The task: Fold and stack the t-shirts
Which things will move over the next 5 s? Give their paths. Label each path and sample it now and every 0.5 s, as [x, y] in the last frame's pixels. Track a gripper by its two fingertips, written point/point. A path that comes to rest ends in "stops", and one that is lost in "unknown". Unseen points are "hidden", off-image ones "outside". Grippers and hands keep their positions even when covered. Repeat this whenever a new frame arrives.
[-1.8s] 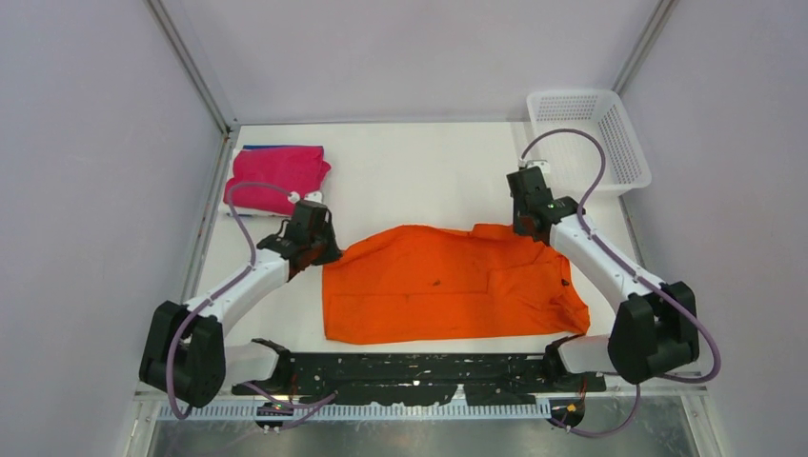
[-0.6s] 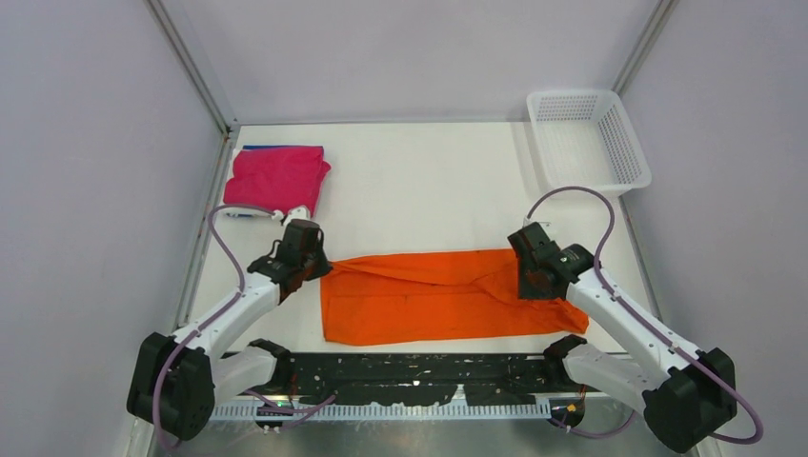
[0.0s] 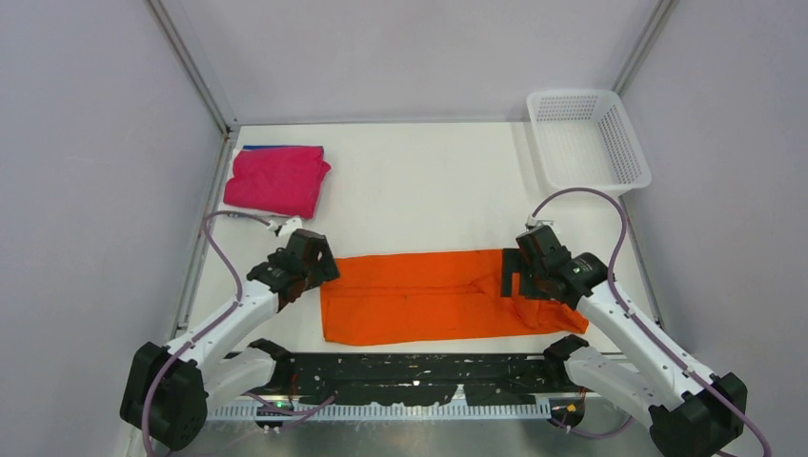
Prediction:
orange t-shirt: [452, 297] [452, 297] [452, 295] [451, 295] [442, 286] [424, 262] [425, 244] [428, 237] stops
robot's left gripper: [300, 280]/[330, 268] [326, 264]/[359, 254] [335, 266]/[367, 258] [336, 265]/[368, 257] [358, 284]/[389, 279] [363, 299]/[393, 292] [406, 305]/[437, 304] [406, 303]/[438, 308] [340, 314]/[372, 309] [359, 316]/[377, 313] [369, 320]/[379, 319]
robot's right gripper: [505, 289]/[545, 291] [473, 271]/[508, 271] [466, 290]/[499, 288] [453, 313]/[484, 306] [483, 277]/[512, 292] [451, 206]/[476, 220] [420, 169]/[446, 176] [421, 171]/[447, 174] [433, 249]/[465, 244] [442, 324]/[466, 323] [452, 334]/[459, 335]

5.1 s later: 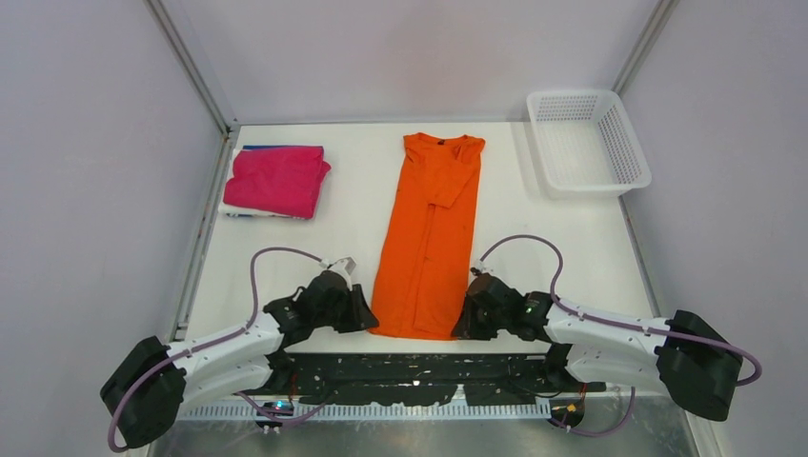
orange t-shirt: [428, 237] [431, 245] [432, 237] [433, 221] [434, 212] stops
robot's left gripper: [371, 323]/[377, 322] [381, 336]/[382, 336] [392, 302]/[392, 302] [400, 248]/[400, 248] [403, 218]/[404, 217] [401, 211]/[402, 211] [388, 213]/[417, 206] [371, 242]/[401, 236] [376, 264]/[396, 259] [388, 264]/[394, 262] [389, 270]/[390, 269]
robot's right gripper: [454, 335]/[457, 335] [454, 345]/[455, 345] [453, 318]/[454, 318] [462, 265]/[463, 265] [467, 237]/[468, 238] [465, 230]/[466, 230] [457, 212]/[482, 221] [458, 239]/[485, 245] [451, 270]/[477, 273] [454, 272]/[469, 273] [460, 274]/[462, 274]

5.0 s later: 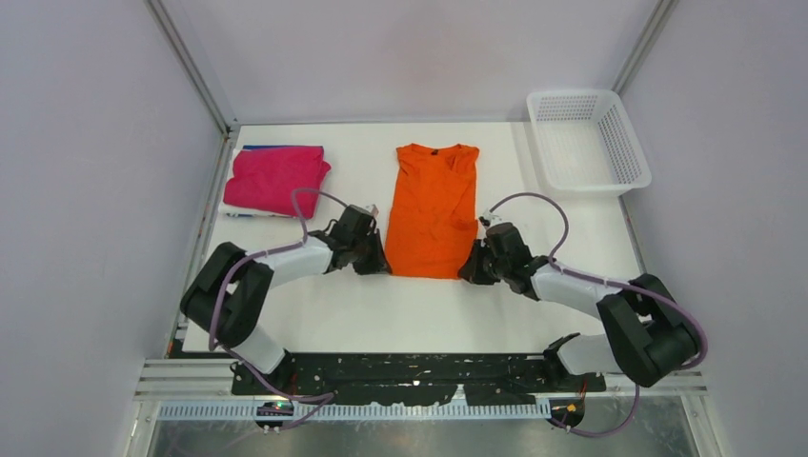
orange t-shirt: [433, 212] [428, 242] [419, 248] [415, 243] [415, 240] [416, 232] [420, 227] [420, 227] [423, 231] [441, 253] [449, 267]
robot's left gripper: [389, 270]/[390, 270] [381, 299]/[381, 299] [363, 275]/[364, 275] [362, 236]/[363, 236] [375, 210]/[376, 210] [384, 190]/[385, 190] [385, 186]/[404, 179] [391, 181]/[418, 171] [410, 195]/[432, 179] [406, 237]/[429, 221] [398, 241]/[426, 229]
robot's right gripper: [461, 274]/[462, 274] [462, 303]/[463, 303] [454, 280]/[455, 280] [454, 240]/[455, 240] [460, 228]/[461, 228] [462, 214]/[463, 215] [468, 209]/[472, 212] [460, 199]/[479, 209] [445, 202]/[463, 215] [452, 212]/[470, 223] [464, 224]/[487, 232]

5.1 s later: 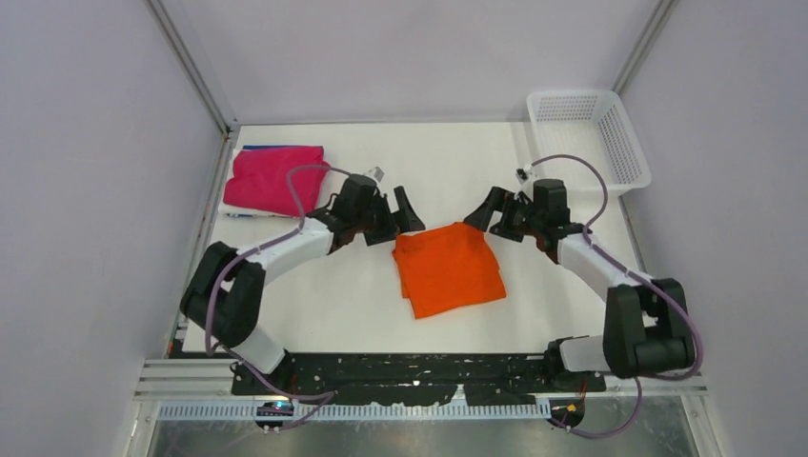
orange t-shirt: [449, 269] [450, 268] [454, 266] [450, 264] [410, 258] [361, 214] [305, 176] [298, 165] [290, 175] [284, 176] [280, 177]
robot's left gripper: [396, 237]/[424, 227] [380, 275]/[412, 269] [400, 274]/[427, 269] [421, 262]/[425, 261] [382, 241]/[383, 242] [337, 193]/[338, 194] [295, 153]/[297, 154] [280, 135]/[282, 136] [265, 152]/[267, 153] [251, 154]/[253, 154] [221, 146]/[256, 154]
robot's right gripper: [466, 221]/[490, 228] [514, 234]/[546, 244] [526, 246]/[561, 258] [526, 249]/[561, 260] [524, 250]/[558, 261] [521, 252]/[555, 262] [521, 253]/[555, 263] [521, 253]/[556, 263] stops

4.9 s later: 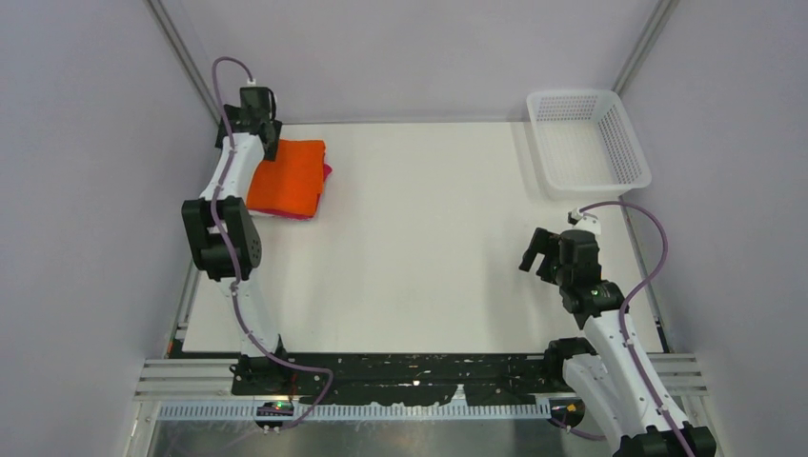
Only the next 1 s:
robot's left gripper: [223, 147]/[258, 155] [222, 139]/[261, 135] [305, 213]/[342, 211]

